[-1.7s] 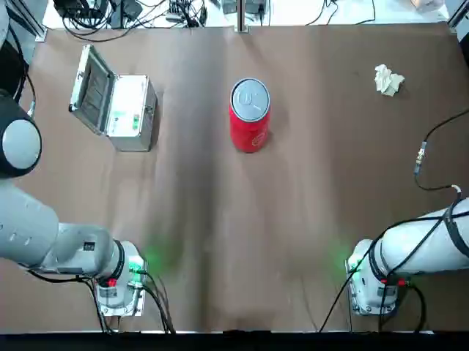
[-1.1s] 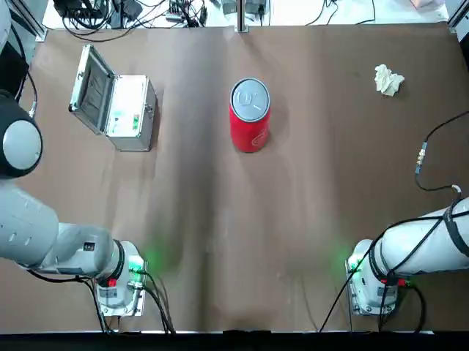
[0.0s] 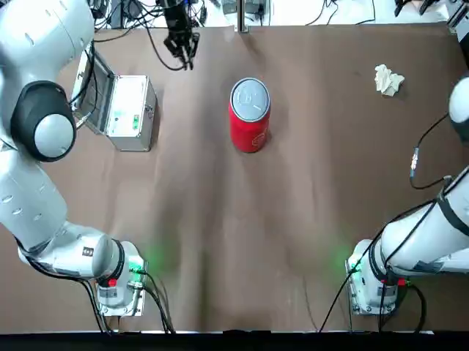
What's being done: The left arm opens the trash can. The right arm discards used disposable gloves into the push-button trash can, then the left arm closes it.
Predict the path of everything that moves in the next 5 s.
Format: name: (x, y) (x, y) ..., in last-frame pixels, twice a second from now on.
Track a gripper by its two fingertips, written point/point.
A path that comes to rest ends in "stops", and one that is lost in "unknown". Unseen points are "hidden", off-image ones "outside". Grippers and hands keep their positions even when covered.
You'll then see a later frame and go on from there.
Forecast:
crumpled white disposable glove: (388, 80) (388, 80) (388, 80) (388, 80) (388, 80) (387, 79) (380, 74) (372, 50) (335, 54) (296, 66) (280, 77)
left gripper: (185, 69)/(191, 69) (225, 77)/(229, 77) (252, 87)/(255, 87) (260, 96)/(263, 96) (261, 99)/(264, 99) (260, 100)/(263, 100) (261, 89)/(264, 89) (238, 63)/(242, 63) (190, 46)/(206, 46) (148, 35)/(174, 35) outside
right gripper: (396, 16)/(421, 14) (386, 48)/(408, 48) (379, 70)/(398, 71) (376, 79)/(395, 80) (378, 80)/(392, 82) (380, 77)/(388, 79) (375, 71)/(380, 73) (368, 45)/(373, 47) (332, 48)/(338, 50) (293, 59)/(301, 61) (277, 69)/(287, 73)

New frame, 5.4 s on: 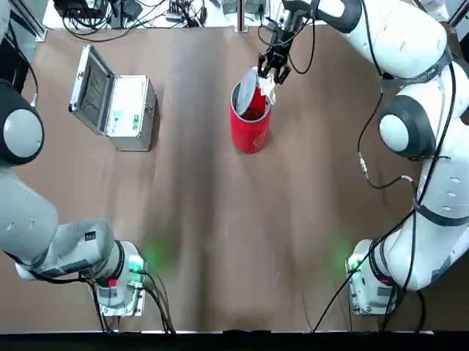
crumpled white disposable glove: (266, 85) (264, 87) (263, 87) (262, 88) (262, 96) (262, 106) hidden hidden hidden hidden hidden
right gripper: (263, 77)/(275, 82) (261, 80)/(272, 85) (260, 79)/(271, 85) (259, 79)/(269, 86) (258, 83)/(267, 91) (258, 87)/(267, 96) (263, 88)/(272, 95) (298, 67)/(307, 73) (343, 38)/(354, 44) outside outside

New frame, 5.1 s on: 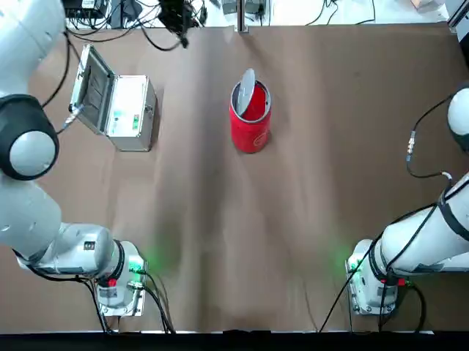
left gripper: (183, 48)/(187, 48) (210, 63)/(213, 63) (234, 78)/(237, 78) (243, 86)/(246, 86) (253, 89)/(256, 89) (256, 95)/(259, 95) (259, 102)/(262, 102) (260, 107)/(263, 107) stops

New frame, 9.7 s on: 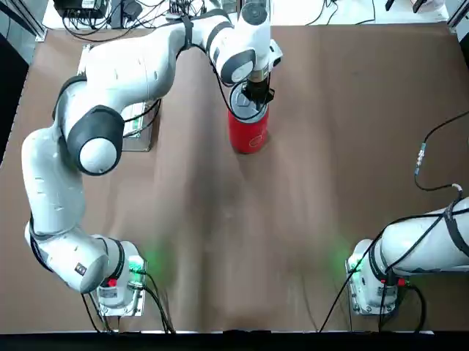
left gripper: (257, 110)/(260, 110) (256, 109)/(259, 109) (254, 108)/(257, 108) (250, 103)/(253, 103) (244, 99)/(252, 100) (231, 89)/(249, 92) (216, 75)/(241, 78) (198, 64)/(222, 67) (170, 52)/(195, 56) (148, 42)/(174, 47) (124, 31)/(151, 35)

